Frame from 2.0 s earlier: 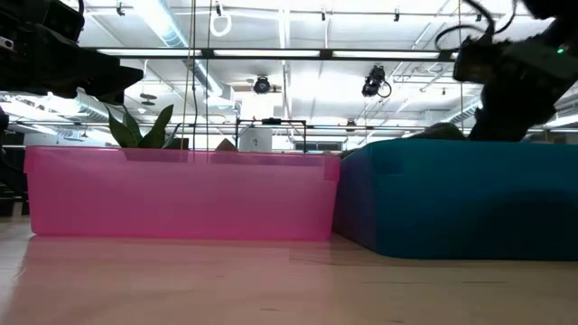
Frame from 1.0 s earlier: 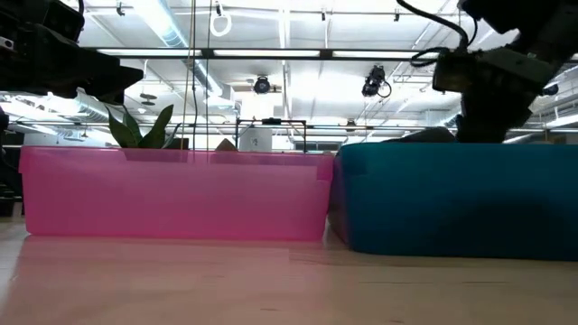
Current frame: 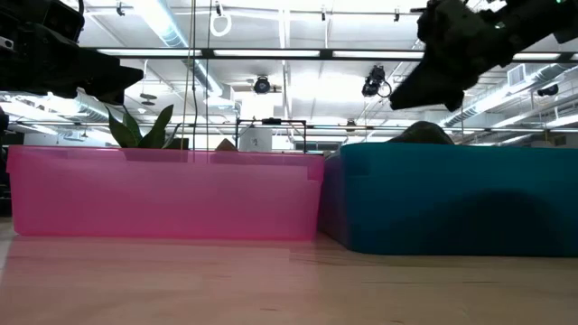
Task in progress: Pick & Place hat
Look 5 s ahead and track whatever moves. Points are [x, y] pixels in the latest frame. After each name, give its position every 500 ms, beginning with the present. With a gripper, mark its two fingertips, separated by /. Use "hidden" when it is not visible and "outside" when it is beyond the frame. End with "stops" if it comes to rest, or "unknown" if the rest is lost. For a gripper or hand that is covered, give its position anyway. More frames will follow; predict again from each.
robot's left gripper: [142, 75]/[119, 66] [142, 75]/[119, 66] [142, 75]/[119, 66] [142, 75]/[119, 66] [142, 75]/[119, 66] [142, 75]/[119, 66] [151, 67]/[135, 51] [134, 48]/[143, 41] [143, 26]/[148, 14] outside outside
robot's right gripper: [391, 101]/[392, 108] [427, 161]/[427, 164] [435, 177]/[434, 180] [393, 147]/[394, 152] [375, 88]/[375, 94] outside outside/[395, 0] outside outside outside/[398, 1] outside/[395, 7]

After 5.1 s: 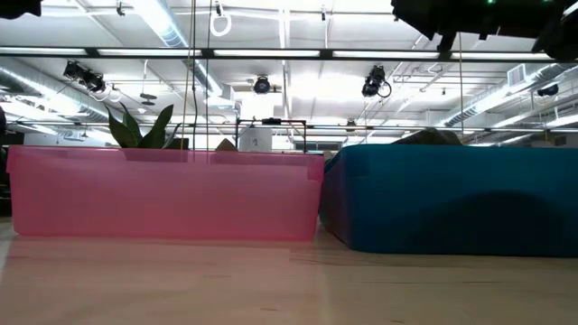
robot's right gripper: [392, 2]/[393, 10] [391, 4]/[393, 12] [391, 4]/[393, 12] [391, 4]/[393, 11] [393, 0]/[395, 7] [391, 5]/[393, 11] [389, 10]/[391, 16] [387, 17]/[389, 23] [386, 17]/[388, 24] [386, 17]/[388, 24] [392, 1]/[394, 8]

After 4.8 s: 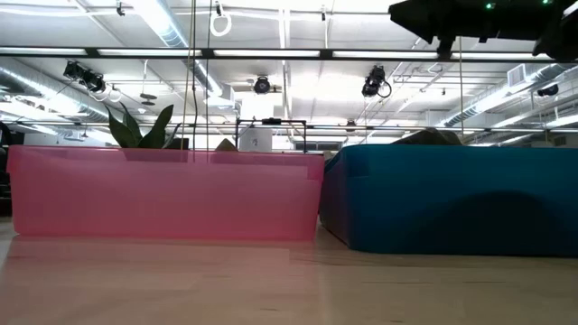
dark gray baseball cap: hidden hidden [95, 22] [204, 36] [247, 48] [253, 51] [265, 72] [268, 78] [262, 83] stops
robot's left gripper: outside outside outside [207, 2]/[207, 2] [225, 23]/[225, 23] [225, 23]/[225, 23] [241, 58]/[241, 58] stops
robot's right gripper: [389, 9]/[391, 16] outside/[395, 7] outside outside outside/[360, 10] outside outside/[282, 11] [279, 30]/[276, 46] [268, 48]/[266, 64] [262, 34]/[260, 52] [265, 56]/[265, 56]

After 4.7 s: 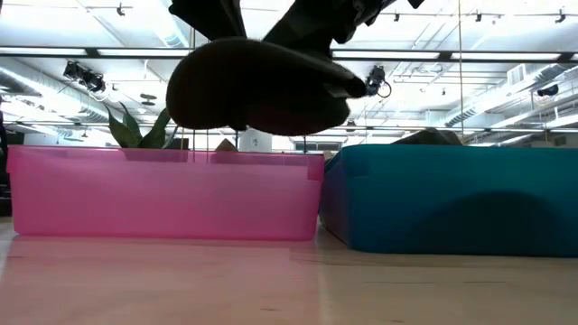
dark gray baseball cap: [262, 86] [264, 87] [272, 89] [307, 74] [349, 60] [382, 45] [388, 40] [386, 37] [387, 58] [420, 91] [407, 134]
robot's left gripper: [245, 61]/[245, 61] [246, 57]/[243, 57] [249, 55]/[237, 49] [215, 22]/[196, 13] [199, 9]/[186, 6] outside outside [253, 0]/outside [204, 14]/[197, 5] [188, 41]/[183, 32] [185, 34]/[176, 25]
robot's right gripper: [263, 50]/[263, 55] [266, 49]/[266, 49] [275, 52]/[275, 52] [296, 50]/[296, 50] [341, 31]/[341, 31] [391, 12]/[391, 12] [389, 7]/[389, 7] [390, 5]/[390, 5] [397, 26]/[397, 27] [426, 60]/[426, 61] [441, 129]/[441, 129]

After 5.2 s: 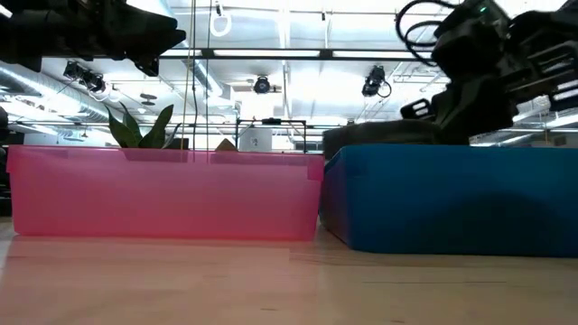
dark gray baseball cap: [402, 152] [392, 163] [384, 169] [379, 167] [377, 164] [377, 163] [379, 165] [382, 169] stops
teal plastic bin: [471, 200] [471, 200] [466, 200] [459, 200] stops
robot's left gripper: [185, 34]/[176, 25] [185, 34]/[177, 25] [185, 34]/[177, 25] [187, 38]/[180, 29] [188, 40]/[182, 31] [188, 40]/[182, 32] [188, 41]/[182, 32] [188, 41]/[183, 32] [189, 41]/[183, 33] [189, 56]/[183, 49] [191, 92]/[192, 85]
robot's right gripper: [436, 141]/[436, 141] [430, 187]/[430, 187] [415, 179]/[409, 183] [417, 168]/[403, 180] [393, 92]/[378, 106] [353, 111]/[346, 120] [342, 168]/[335, 174] [340, 176]/[334, 182] [356, 108]/[348, 117] [368, 88]/[365, 95] [368, 81]/[363, 88]

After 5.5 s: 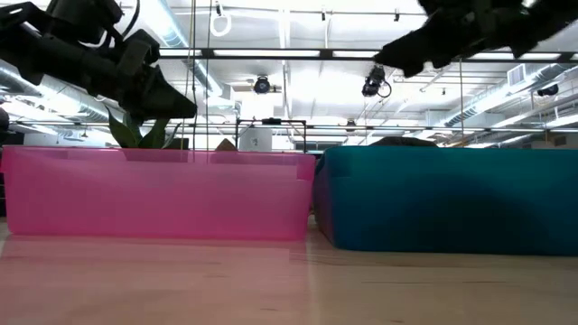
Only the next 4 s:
robot's left gripper: [194, 113]/[196, 108] [196, 108]/[199, 103] [198, 110]/[199, 104] [198, 122]/[201, 117] [213, 126]/[217, 123] [225, 156]/[230, 155] [223, 146]/[228, 144] [226, 124]/[232, 121] [225, 159]/[231, 159]
robot's right gripper: [382, 52]/[373, 59] [430, 34]/[420, 42] [463, 22]/[452, 32] [450, 82]/[442, 87] [446, 102]/[440, 105] stops

